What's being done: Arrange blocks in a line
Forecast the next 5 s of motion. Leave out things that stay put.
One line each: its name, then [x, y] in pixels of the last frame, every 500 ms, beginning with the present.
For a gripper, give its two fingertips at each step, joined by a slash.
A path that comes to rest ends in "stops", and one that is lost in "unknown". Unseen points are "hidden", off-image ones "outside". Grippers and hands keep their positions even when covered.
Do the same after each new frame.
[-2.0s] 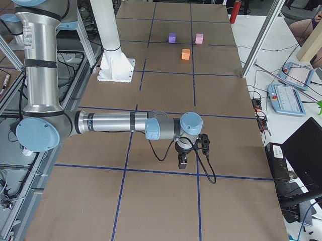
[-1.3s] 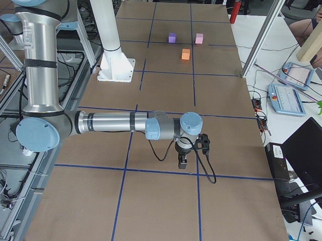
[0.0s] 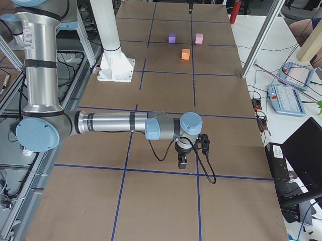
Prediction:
orange block: [186, 54] [186, 54] [186, 54] [186, 54] [186, 54] [186, 54] [186, 54] [186, 53] [188, 47] [190, 39] [188, 31]
right gripper: [190, 14]/[190, 11] [186, 35]/[186, 32] [184, 50]/[184, 46] [185, 52]/[185, 48] [185, 53]/[185, 50] [185, 55]/[185, 51] [185, 57]/[185, 53] [185, 56]/[185, 53] [187, 50]/[187, 47] [188, 42]/[188, 39] [186, 34]/[187, 31]

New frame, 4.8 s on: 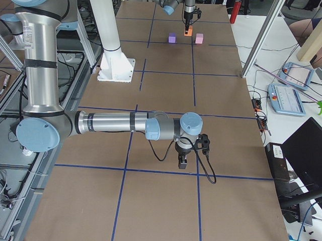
orange block: [188, 31] [188, 32] [188, 33] [187, 36] stops
right gripper: [186, 34]/[187, 31] [186, 35]/[187, 32] [186, 36]/[187, 33] [185, 39]/[185, 36] [184, 40]/[184, 37] [184, 41]/[184, 38] [184, 41]/[184, 37] [184, 41]/[184, 37] [187, 35]/[187, 32] [191, 27]/[191, 24] [193, 17]/[193, 14]

